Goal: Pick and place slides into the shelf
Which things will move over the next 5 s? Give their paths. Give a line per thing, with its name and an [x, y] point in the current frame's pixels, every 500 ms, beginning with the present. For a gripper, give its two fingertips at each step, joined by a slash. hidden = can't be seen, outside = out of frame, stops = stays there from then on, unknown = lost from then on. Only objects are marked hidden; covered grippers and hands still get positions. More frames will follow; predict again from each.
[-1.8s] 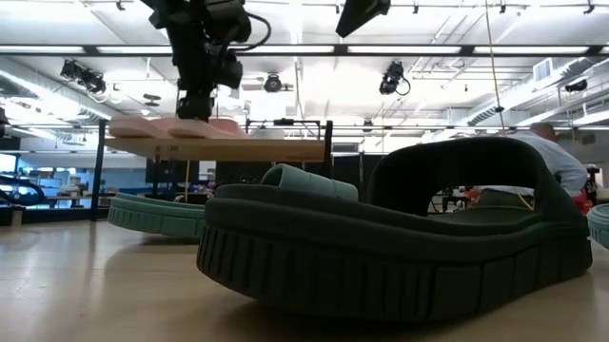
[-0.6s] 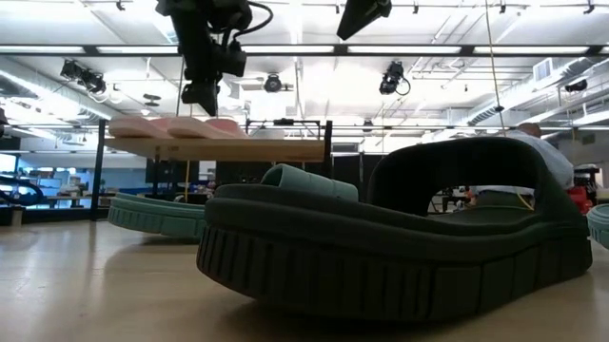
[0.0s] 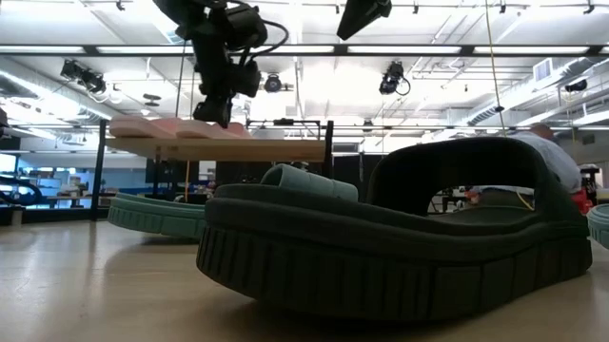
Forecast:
pink slide: [211, 130] [205, 129] [199, 129] [194, 128] stops
robot's left gripper: [229, 120]/[226, 126] [225, 125]/[225, 127] [219, 120]/[219, 120] [202, 112]/[202, 112] [198, 110]/[198, 110] [197, 111]/[195, 116] [199, 102]/[195, 113] [191, 67]/[188, 77] [209, 84]/[193, 83] [264, 148]/[246, 161] [264, 178]/[248, 196]
robot's right gripper: [338, 36]/[341, 40] [338, 36]/[341, 40] [338, 36]/[341, 39] [338, 36]/[341, 40] [338, 36]/[341, 40] [338, 36]/[341, 40] [337, 35]/[340, 39] [355, 72]/[354, 80] [419, 109]/[417, 113] [437, 95]/[435, 100] [439, 94]/[437, 98]

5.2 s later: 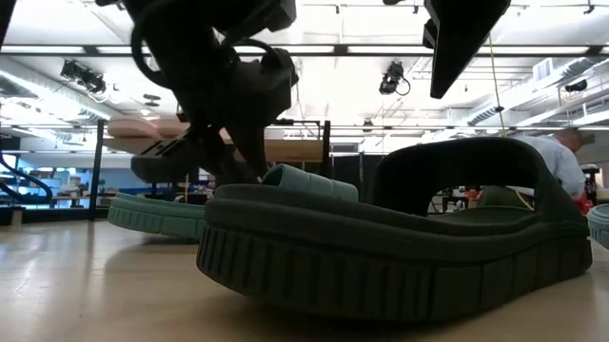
pink slide: [145, 128] [145, 128] [145, 128] [145, 128] [145, 128] [145, 128] [144, 128] [140, 128] [132, 128] stops
mint green slide: [237, 205] [247, 204] [262, 181] [260, 128] [259, 75] [255, 78] [254, 108] [251, 125] stops
robot's left gripper: [263, 175]/[247, 193] [288, 163]/[272, 184] [325, 164]/[314, 182] [324, 165]/[324, 167] [278, 58]/[279, 59] [254, 56]/[255, 57] [253, 101]/[254, 101] [246, 119]/[247, 120] [239, 122]/[241, 125] [237, 118]/[242, 128] [240, 87]/[244, 98]
robot's right gripper: [439, 94]/[437, 98] [440, 94]/[437, 98] [438, 94]/[435, 98] [437, 94]/[434, 98] [430, 94]/[428, 97] [427, 94]/[425, 96] [421, 93]/[420, 95] [422, 94]/[421, 96] [422, 94]/[421, 96] [422, 94]/[421, 96] [410, 92]/[410, 92]

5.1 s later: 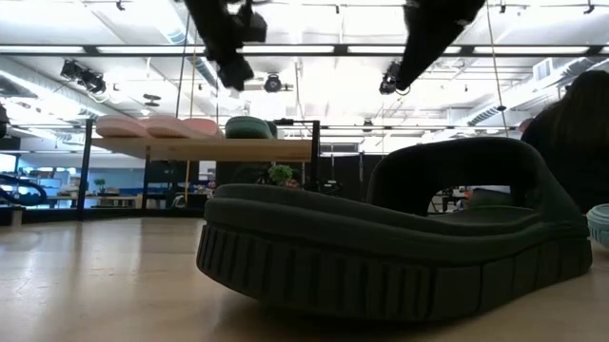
mint green slide: [250, 128] [250, 128] [250, 128] [250, 128] [250, 128] [247, 128] [239, 128] [231, 128] stops
robot's left gripper: [238, 77]/[242, 88] [216, 9]/[216, 10] outside outside outside outside outside outside outside [207, 1]/[208, 1] [207, 1]/[208, 1]
robot's right gripper: [399, 91]/[400, 90] [323, 72]/[323, 72] [301, 74]/[301, 74] [279, 115]/[279, 115] [280, 140]/[280, 140] [270, 139]/[270, 139] [258, 135]/[258, 135] [260, 136]/[260, 136] [271, 106]/[271, 106] outside [508, 2]/[502, 13]

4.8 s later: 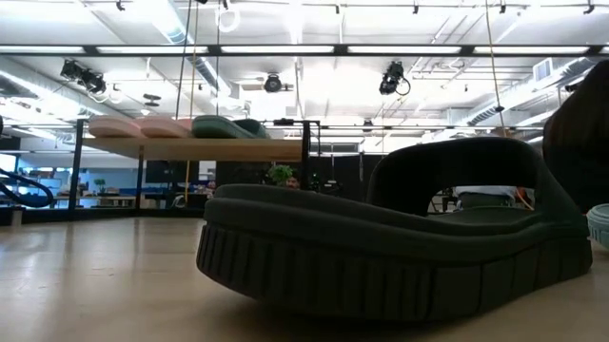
mint green slide: [602, 226] [602, 226] [602, 226] [602, 226] [602, 226] [602, 226] [590, 217] [582, 211] [582, 211] [575, 213] [557, 219]
robot's left gripper: [207, 1]/[208, 1] [207, 1]/[208, 1] [207, 1]/[208, 1] [206, 3]/[206, 2] [206, 3]/[206, 3] [214, 14]/[215, 13] [221, 24]/[222, 24] stops
robot's right gripper: outside [590, 13]/[574, 39] outside outside outside outside outside outside outside outside [538, 192]/[527, 179]

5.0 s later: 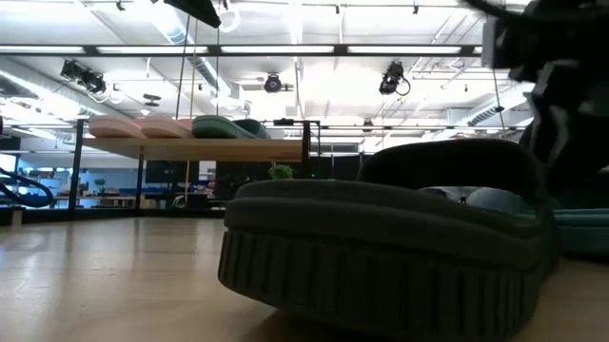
mint green slide: [557, 219] [441, 126] [326, 33] [299, 40] [293, 73] [288, 106] [287, 110] [305, 92] [323, 94] [331, 95] [331, 96]
robot's left gripper: [219, 25]/[220, 25] [218, 26]/[219, 25] [215, 21]/[216, 21] [214, 21]/[214, 21] [213, 21]/[214, 21] [212, 32]/[213, 33] [226, 67]/[230, 70] [244, 106]/[243, 111] [250, 114]/[246, 123] [252, 108]/[248, 119] [247, 104]/[242, 115]
robot's right gripper: [538, 192]/[527, 179] [435, 74]/[435, 73] [325, 5]/[325, 5] [284, 72]/[285, 72] [292, 113]/[293, 113] [290, 110]/[291, 109] [288, 107]/[289, 107] [303, 81]/[303, 80] [317, 83]/[317, 82] [322, 86]/[322, 85] [322, 86]/[322, 85]

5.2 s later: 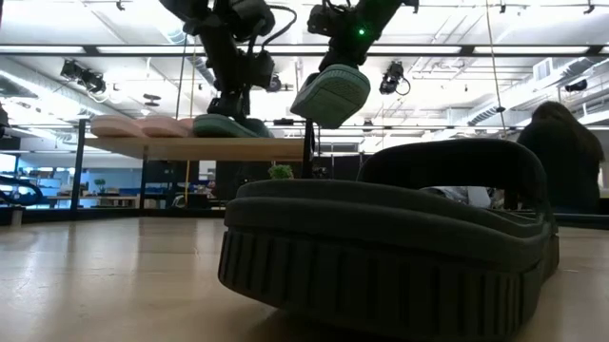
pink slide: [177, 128] [174, 128] [172, 128] [169, 127] stops
pink slide: [127, 127] [124, 127] [121, 127] [118, 127] [115, 127] [116, 127] [114, 127] stops
mint green slide: [231, 127] [230, 128] [228, 128] [226, 128] [226, 129] [226, 129] [223, 128] [221, 106] [221, 108] [226, 105] [221, 112]
mint green slide: [331, 96] [323, 90] [315, 83] [307, 77] [295, 78] [287, 86] [291, 93] [295, 84] stops
robot's left gripper: [248, 113]/[245, 123] [247, 119]/[246, 128] [247, 135]/[247, 141] [234, 129]/[234, 130] [226, 131]/[226, 132] [225, 130]/[225, 133] [223, 130]/[223, 131] [229, 104]/[229, 105] [229, 110]/[229, 111] [234, 111]/[234, 112] [220, 126]/[220, 127]
robot's right gripper: [322, 86]/[322, 86] [322, 87]/[322, 86] [321, 87]/[321, 86] [301, 72]/[302, 72] [283, 85]/[283, 85] [279, 76]/[280, 76] [287, 81]/[287, 81] [298, 72]/[299, 72] [291, 71]/[292, 71] stops

